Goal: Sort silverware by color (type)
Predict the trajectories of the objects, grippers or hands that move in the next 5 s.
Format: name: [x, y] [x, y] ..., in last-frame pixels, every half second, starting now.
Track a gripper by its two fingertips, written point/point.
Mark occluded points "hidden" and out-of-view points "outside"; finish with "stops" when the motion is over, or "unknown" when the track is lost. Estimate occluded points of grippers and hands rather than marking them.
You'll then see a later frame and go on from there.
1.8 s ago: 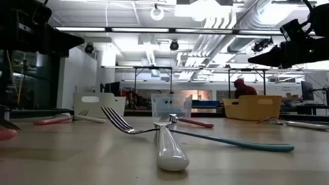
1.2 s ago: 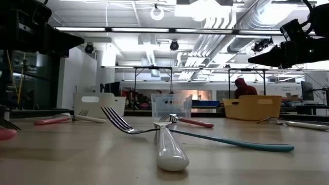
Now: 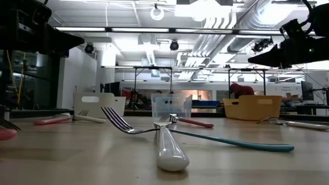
blue-handled fork: [293, 121] [293, 121] [293, 121] [293, 121] [293, 121] [292, 121] [285, 113] [271, 98] [250, 82] hidden hidden
robot's right gripper: [248, 61]/[248, 61] [249, 44]/[249, 44] [248, 86]/[248, 86] [271, 101]/[272, 102] [284, 118]/[285, 118] [281, 123]/[282, 122] [283, 123]/[283, 123] [256, 94]/[257, 94] [237, 78]/[237, 78] [243, 100]/[243, 100] [244, 109]/[244, 109]

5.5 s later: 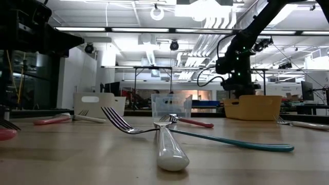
white-handled fork: [81, 118] [81, 118] [81, 118] [81, 118] [81, 118] [81, 118] [81, 118] [81, 118] [81, 118] [89, 107] [98, 93]
pink-handled fork: [60, 119] [60, 119] [60, 119] [60, 119] [60, 119] [60, 119] [60, 119] [60, 119] [57, 120] [54, 120] [53, 120]
robot's left gripper: [83, 41]/[82, 41] [83, 41]/[82, 41] [83, 37]/[83, 37] [86, 35]/[86, 35] [93, 58]/[93, 58] [99, 66]/[99, 66] [87, 92]/[86, 91] [89, 107]/[84, 109] [82, 120]/[76, 122] [84, 115]/[83, 116] [106, 78]/[107, 78]
robot's right gripper: [244, 110]/[246, 110] [235, 92]/[236, 92] [222, 73]/[222, 73] [218, 59]/[218, 59] [216, 49]/[216, 49] [217, 46]/[217, 46] [218, 42]/[218, 42] [218, 43]/[218, 43] [219, 46]/[219, 46] [220, 47]/[220, 47] [222, 52]/[222, 52]

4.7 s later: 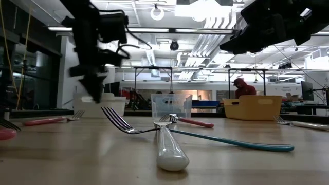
white-handled fork: [95, 99] [100, 88] hidden hidden hidden hidden hidden hidden hidden hidden hidden
robot's left gripper: [100, 100]/[99, 101] [106, 74]/[107, 74] [102, 93]/[103, 93] [101, 104]/[103, 104] [102, 103]/[104, 103] [112, 83]/[113, 83] [122, 67]/[122, 66] [115, 62]/[115, 62] [112, 64]/[112, 64] [89, 62]/[89, 62] [44, 60]/[39, 58]
robot's right gripper: [220, 47]/[220, 47] [222, 51]/[222, 51] [220, 48]/[220, 48] [221, 50]/[221, 50] [222, 52]/[222, 52] [219, 56]/[219, 56] [214, 73]/[214, 73] [208, 85]/[208, 86] [184, 92]/[186, 93] [165, 78]/[166, 78] [174, 82]/[174, 82]

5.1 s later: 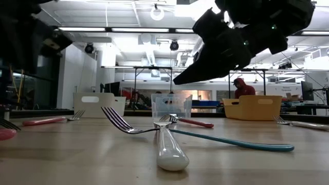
pink-handled fork: [4, 134] [4, 134] [8, 120] [17, 86] [67, 52] [140, 50] [161, 62] [169, 87] [166, 100] [164, 105] [163, 108]
clear plastic bin: [172, 105] [172, 105] [172, 105] [172, 105] [172, 105] [172, 105] [172, 105] [172, 105] [166, 105] [163, 105] [161, 105]
robot's left gripper: [31, 71]/[19, 68] outside outside outside [86, 51]/[83, 50] [152, 42]/[154, 41] [171, 64]/[172, 63] [171, 91]/[173, 90] [170, 99]/[171, 98] [169, 101]/[170, 100] [165, 103]/[167, 103]
robot's right gripper: [175, 81]/[175, 81] [179, 79]/[179, 79] [181, 78]/[180, 78] [181, 78]/[180, 78] [183, 78]/[183, 78] [182, 78]/[182, 78] [198, 89]/[198, 89] [209, 97]/[209, 97] stops

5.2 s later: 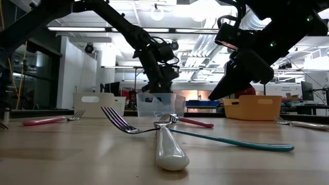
pink-handled fork: [162, 109] [162, 111] [162, 112] [162, 113] [162, 113] [162, 113] [162, 113] [162, 113] [169, 113] [173, 113] [173, 113]
clear plastic bin: [161, 105] [161, 105] [161, 105] [160, 105] [160, 105] [161, 105] [161, 105] [161, 105] [169, 105] [175, 105] [175, 105]
robot's left gripper: [165, 103]/[168, 102] [163, 90]/[164, 90] [143, 67]/[143, 67] [131, 67]/[131, 67] [131, 67]/[131, 67] [131, 68]/[131, 68] [131, 69]/[131, 69] [131, 69]/[131, 69] [131, 69]/[131, 69] [131, 69]/[131, 69] [138, 82]/[138, 82]
robot's right gripper: [210, 98]/[210, 98] [192, 85]/[193, 85] [168, 91]/[169, 91] [165, 103]/[165, 103] [171, 103]/[172, 103] [175, 96]/[175, 96] [169, 84]/[170, 84] [171, 96]/[172, 96] [179, 98]/[179, 98] [177, 97]/[177, 97] [190, 86]/[190, 86]

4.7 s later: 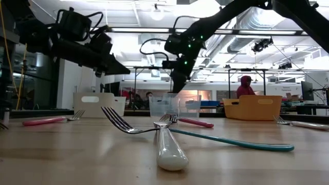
robot's left gripper: [130, 73]/[130, 72] [146, 93]/[146, 93] [148, 105]/[148, 105] [149, 103]/[149, 103] [150, 100]/[150, 100] [148, 101]/[148, 101] [150, 101]/[150, 101] [152, 96]/[152, 96] [154, 83]/[154, 83] [134, 80]/[134, 80] [133, 81]/[133, 81]
robot's right gripper: [174, 96]/[174, 96] [195, 85]/[195, 85] [206, 102]/[206, 102] [198, 105]/[198, 105] [190, 101]/[190, 101] [201, 85]/[201, 85] [214, 83]/[214, 83] [216, 84]/[216, 84] [232, 87]/[232, 87] [306, 91]/[305, 91] outside

